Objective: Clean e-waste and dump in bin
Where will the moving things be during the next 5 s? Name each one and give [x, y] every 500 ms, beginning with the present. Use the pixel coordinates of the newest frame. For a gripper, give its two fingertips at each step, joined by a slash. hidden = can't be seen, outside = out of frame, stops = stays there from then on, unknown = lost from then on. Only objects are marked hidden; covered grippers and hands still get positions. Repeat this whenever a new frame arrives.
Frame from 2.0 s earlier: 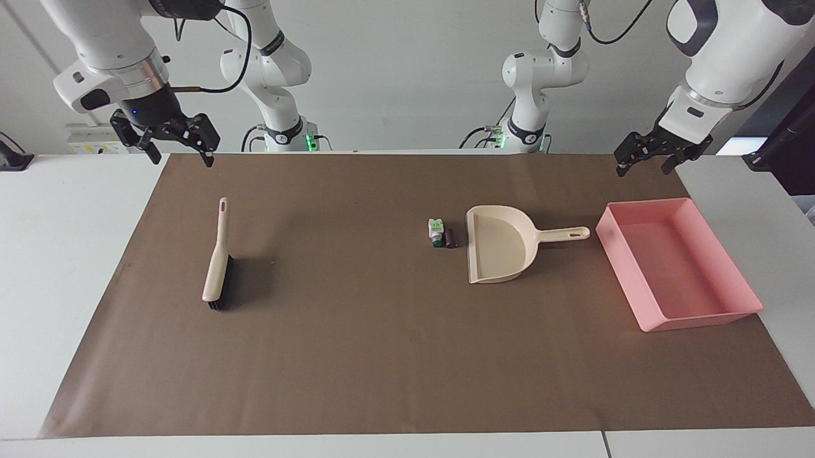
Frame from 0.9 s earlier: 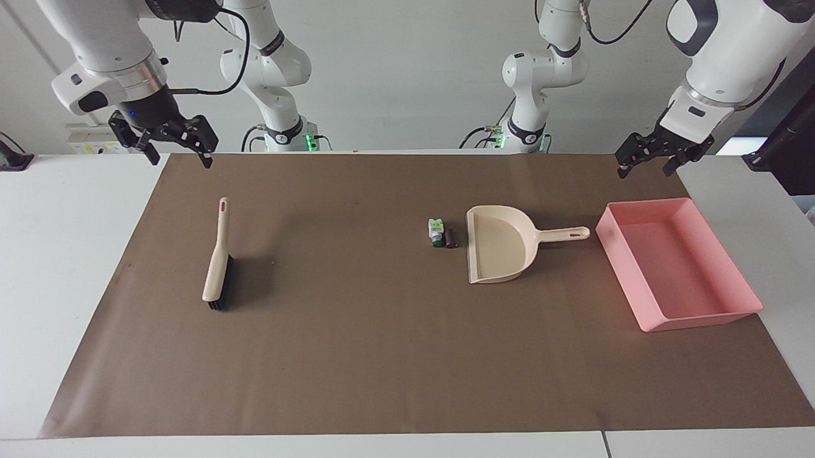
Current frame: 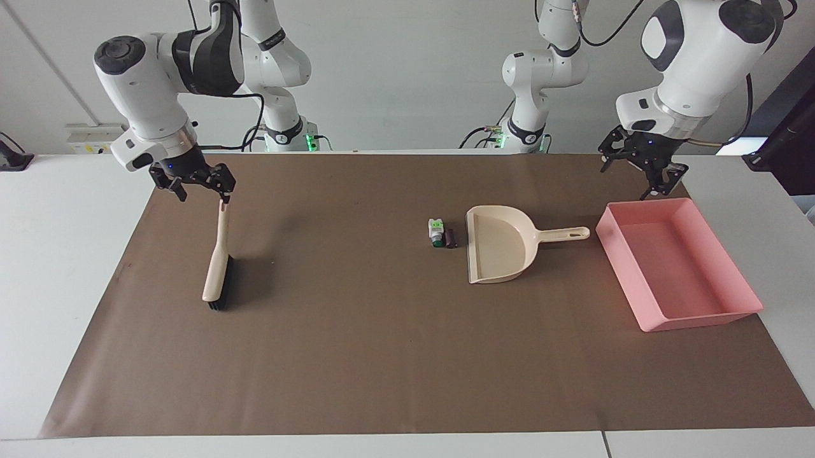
beige hand brush: [219, 258] [219, 258] [219, 258] [219, 258] [219, 258] [219, 258] [233, 251] [283, 233] [359, 211] [389, 203] [413, 208]
robot's left gripper: [608, 171]/[644, 196] [590, 193]/[608, 224] [564, 212]/[574, 240] [551, 221]/[560, 248] [550, 223]/[558, 247] [550, 232]/[553, 241] [565, 221]/[569, 231] [564, 219]/[567, 229] [551, 217]/[554, 227] stops
robot's right gripper: [185, 199]/[225, 201] [195, 226]/[231, 227] [203, 233]/[238, 231] [204, 233]/[237, 232] [212, 234]/[236, 233] [219, 235]/[231, 235] [224, 230]/[234, 229] [288, 205]/[298, 205] [363, 186]/[372, 187] [388, 178]/[396, 179] [408, 185]/[417, 185]

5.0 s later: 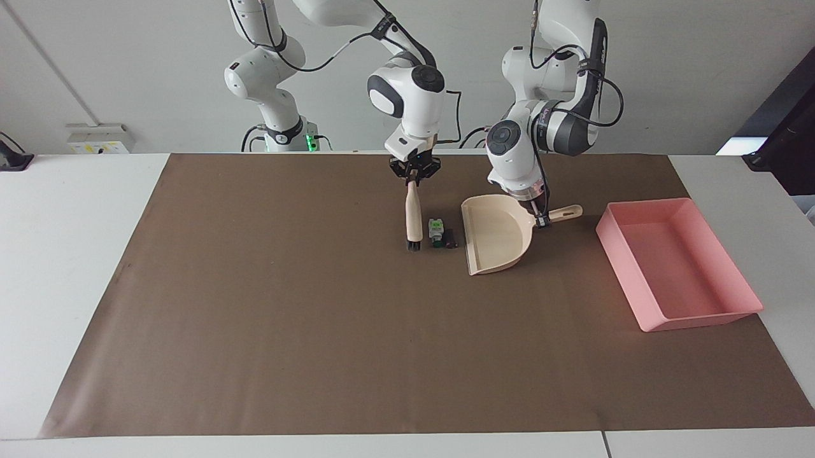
beige hand brush: [413, 207] [436, 214] [473, 212] [484, 206] [457, 193] [357, 195] [260, 219] [222, 245] [221, 254] stops
beige dustpan: [503, 232] [503, 232] [502, 233] [503, 235] [514, 234] [557, 229] [629, 223] [700, 227] [726, 233] [731, 228] [736, 222]
green and white electrical switch: [436, 232] [448, 230] [487, 224] [500, 225] [509, 224] [549, 216] [617, 210] [688, 213] [712, 218] [703, 216] [671, 229]
small black capacitor: [450, 238] [462, 238] [505, 239] [513, 243] [517, 243] [567, 239] [647, 234] [722, 236] [703, 242] hidden hidden
robot's left gripper: [545, 217]/[548, 226] [545, 217]/[547, 226] [544, 218]/[547, 227] [547, 224]/[550, 233] [552, 225]/[555, 234] [600, 217]/[605, 227] [679, 206]/[687, 216] [759, 207]/[767, 217] [794, 206]/[804, 216] [793, 195]/[801, 206] [801, 177]/[811, 188]
robot's right gripper: [408, 185]/[416, 185] [428, 190]/[436, 190] [472, 188]/[480, 186] [478, 186]/[486, 184] [457, 168]/[466, 166] [367, 160]/[377, 160] [247, 188]/[258, 188] [221, 219]/[231, 219] [223, 228]/[232, 228] stops

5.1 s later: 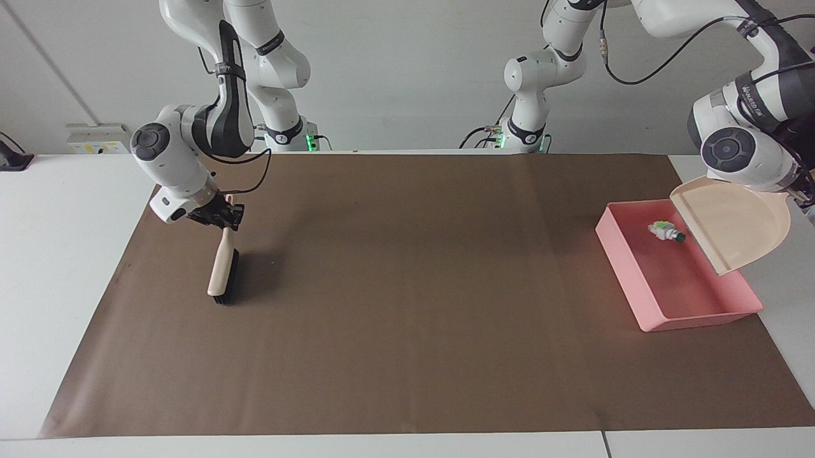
beige dustpan: [737, 221] [746, 207] [680, 214] [577, 228] [531, 234] [521, 239] stops
green and white electrical switch: [666, 232] [644, 252] stops
robot's left gripper: [802, 176]/[812, 187] [814, 157]/outside [737, 181]/[746, 192] [621, 215]/[625, 225] [577, 224]/[579, 234] [564, 231]/[566, 241] [562, 226]/[568, 246] [578, 206]/[604, 228] [588, 211]/[626, 214] [604, 203]/[643, 199] [630, 180]/[670, 175]
robot's right gripper: [226, 229]/[235, 229] [226, 229]/[236, 228] [212, 227]/[241, 225] [170, 219]/[210, 218] [153, 184]/[197, 188] [141, 170]/[185, 176] [144, 168]/[188, 174] [147, 166]/[191, 172] stops

